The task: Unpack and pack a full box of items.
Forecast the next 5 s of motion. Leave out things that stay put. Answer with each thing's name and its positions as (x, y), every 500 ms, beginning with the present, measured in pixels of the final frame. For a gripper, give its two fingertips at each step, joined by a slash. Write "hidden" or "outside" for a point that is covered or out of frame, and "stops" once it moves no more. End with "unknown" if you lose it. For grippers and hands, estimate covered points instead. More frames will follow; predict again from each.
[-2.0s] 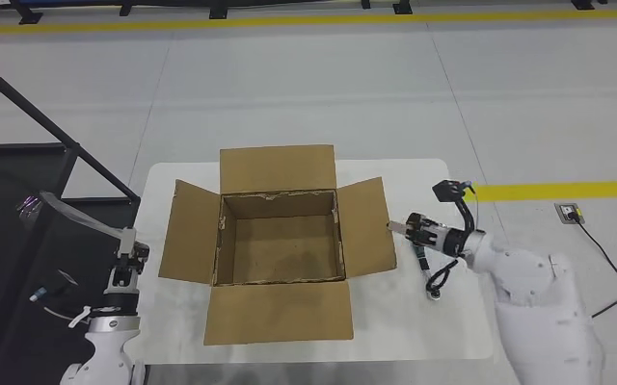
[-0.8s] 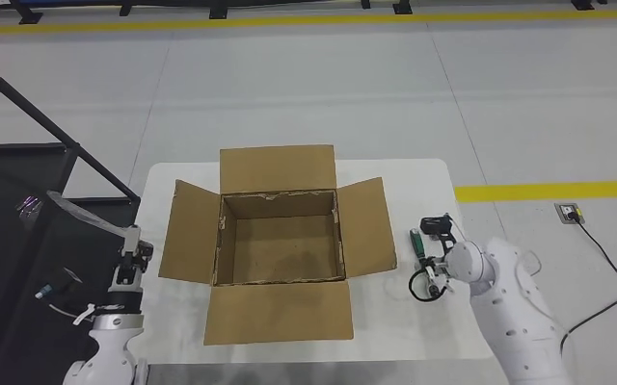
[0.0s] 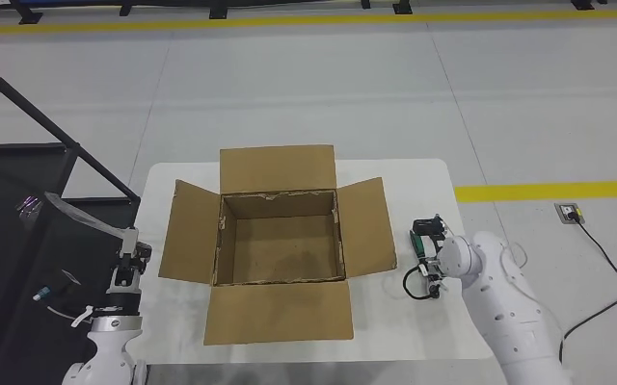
green-handled ratchet wrench: (424, 264) (432, 227) (372, 191) hidden hidden hidden (285, 247) stops
clear bubble wrap: (93, 219) (93, 218) (93, 221) (91, 222) (89, 223) (87, 224) (91, 222) (93, 221) (99, 223) (105, 224) (106, 223)
robot's left gripper: (136, 246)/(131, 229) (137, 245)/(132, 229) (137, 247)/(133, 231) (133, 250)/(127, 234) (132, 251)/(126, 235) (130, 250)/(124, 235) (133, 249)/(127, 234) (136, 248)/(132, 233) (141, 250)/(139, 235) (146, 252)/(146, 237) (147, 251)/(148, 236)
robot's right gripper: (417, 271)/(431, 270) (429, 235)/(430, 236) (365, 203)/(367, 202) (278, 237)/(278, 236) (283, 248)/(283, 247) (273, 260)/(299, 238) (253, 227)/(288, 198) (252, 220)/(290, 186) (252, 220)/(290, 186) (242, 231)/(272, 190) (261, 219)/(289, 172)

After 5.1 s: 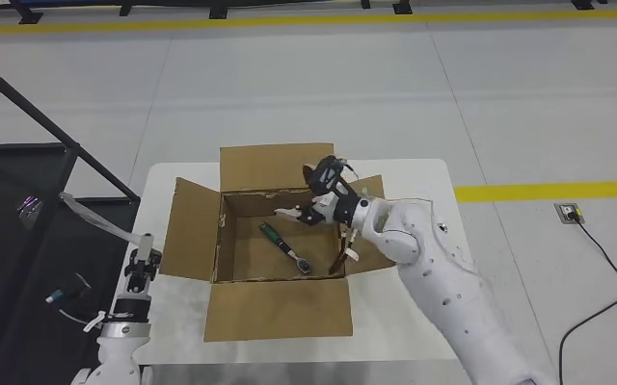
metal socket: (438, 232) hidden (438, 232) (438, 220) (439, 208) (353, 180) hidden hidden hidden (298, 233) (298, 233)
clear bubble wrap: (106, 223) (107, 224) (114, 218) (114, 219) (114, 219) (111, 220) (103, 223) (95, 224) (89, 224) (86, 224) (119, 235)
robot's left gripper: (147, 251)/(147, 236) (147, 251)/(149, 236) (153, 248)/(156, 233) (152, 248)/(156, 233) (152, 248)/(156, 233) (150, 249)/(152, 235) (145, 251)/(145, 237) (137, 252)/(135, 238) (136, 252)/(134, 238) (127, 251)/(119, 249) (125, 259)/(107, 278)
robot's right gripper: (274, 217)/(305, 170) (368, 190)/(424, 176) (420, 219)/(473, 230) (421, 223)/(460, 232) (436, 203)/(445, 205) (351, 180)/(362, 176) (287, 227)/(294, 220) (290, 234)/(297, 227) (282, 241)/(304, 221) (251, 218)/(288, 188) (252, 212)/(289, 179)

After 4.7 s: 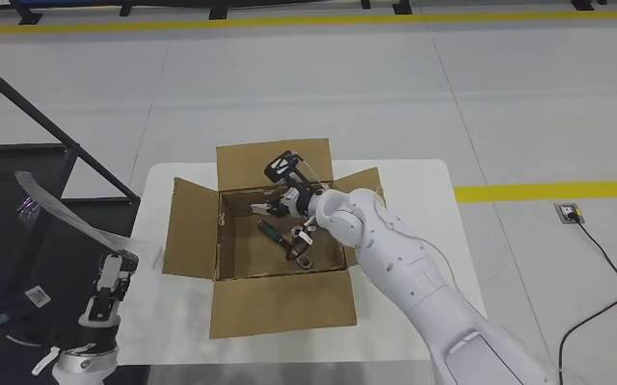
clear bubble wrap: (85, 224) (141, 243) (193, 263) (223, 284) (228, 287) (227, 285) (229, 285) (233, 284) (235, 281) (248, 254) (283, 197)
robot's left gripper: (121, 253)/(113, 259) (142, 269)/(112, 301) (197, 305)/(145, 352) (214, 320)/(154, 368) (220, 321)/(164, 366) (219, 321)/(164, 365) (221, 322)/(167, 366) (225, 322)/(174, 366) (226, 321)/(177, 364) (223, 315)/(179, 353) (171, 281)/(114, 311)
robot's right gripper: (249, 211)/(287, 179) (248, 212)/(284, 179) (257, 211)/(276, 179) (261, 218)/(260, 192) (255, 219)/(253, 199) (253, 201)/(252, 199) (256, 198)/(256, 194) (255, 208)/(253, 202) (249, 207)/(246, 202) (258, 188)/(258, 188) (296, 167)/(295, 167)

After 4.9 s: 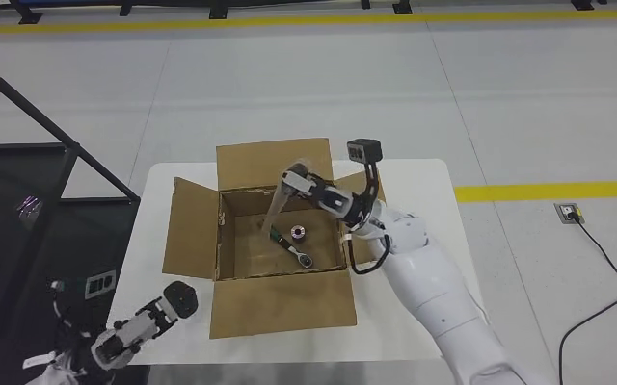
clear bubble wrap: (281, 197) (288, 195) (295, 192) (298, 191) (298, 191) (298, 191) (311, 185) (333, 177) (413, 166) (453, 169) (459, 172)
robot's left gripper: (193, 289)/(145, 321) (115, 268)/(71, 277) (117, 269)/(74, 278) (117, 269)/(74, 278) (117, 269)/(74, 278) (117, 269)/(74, 278) (117, 269)/(74, 278) (111, 258)/(83, 258) (166, 254)/(165, 249) (222, 256)/(231, 254) (241, 258)/(257, 246)
robot's right gripper: (283, 174)/(283, 174) (314, 160)/(314, 160) (314, 160)/(314, 160) (314, 160)/(314, 160) (314, 160)/(314, 160) (314, 160)/(314, 160) (314, 160)/(314, 160) (348, 150)/(348, 150) (489, 142)/(488, 141) (539, 150)/(538, 150) (534, 156)/(533, 155)

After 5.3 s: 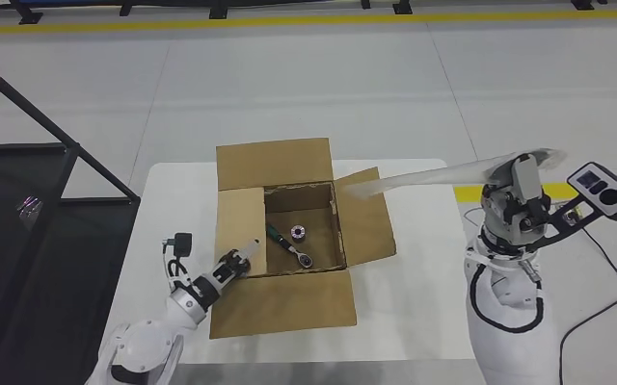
clear bubble wrap: (456, 174) (459, 175) (476, 173) (493, 170) (508, 167) (519, 158) (572, 164) (589, 164) (587, 162) (585, 164) (585, 166)
robot's left gripper: (242, 257)/(257, 241) (238, 256)/(256, 240) (221, 254)/(240, 237) (212, 242)/(220, 231) (244, 271)/(217, 255) (259, 268)/(244, 251) (349, 254)/(384, 247) (389, 252)/(445, 260) (380, 231)/(444, 253) (351, 226)/(413, 245) (342, 233)/(403, 254)
robot's right gripper: (528, 156)/(527, 155) (534, 158)/(533, 158) (528, 153)/(527, 152) (538, 146)/(538, 146) (598, 154)/(597, 153) (604, 143)/(603, 142) outside outside outside outside outside

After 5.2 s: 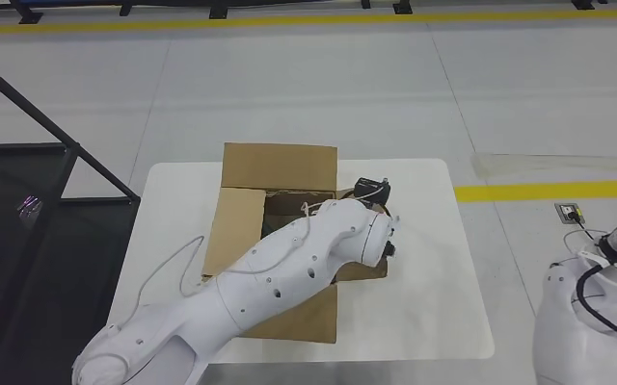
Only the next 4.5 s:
robot's left gripper: (339, 233)/(399, 254) (337, 223)/(396, 242) (341, 231)/(402, 248) (336, 228)/(396, 245) (329, 223)/(388, 241) (336, 233)/(395, 254) (346, 232)/(407, 253) (345, 232)/(406, 254) (336, 230)/(394, 255) (333, 224)/(389, 252)

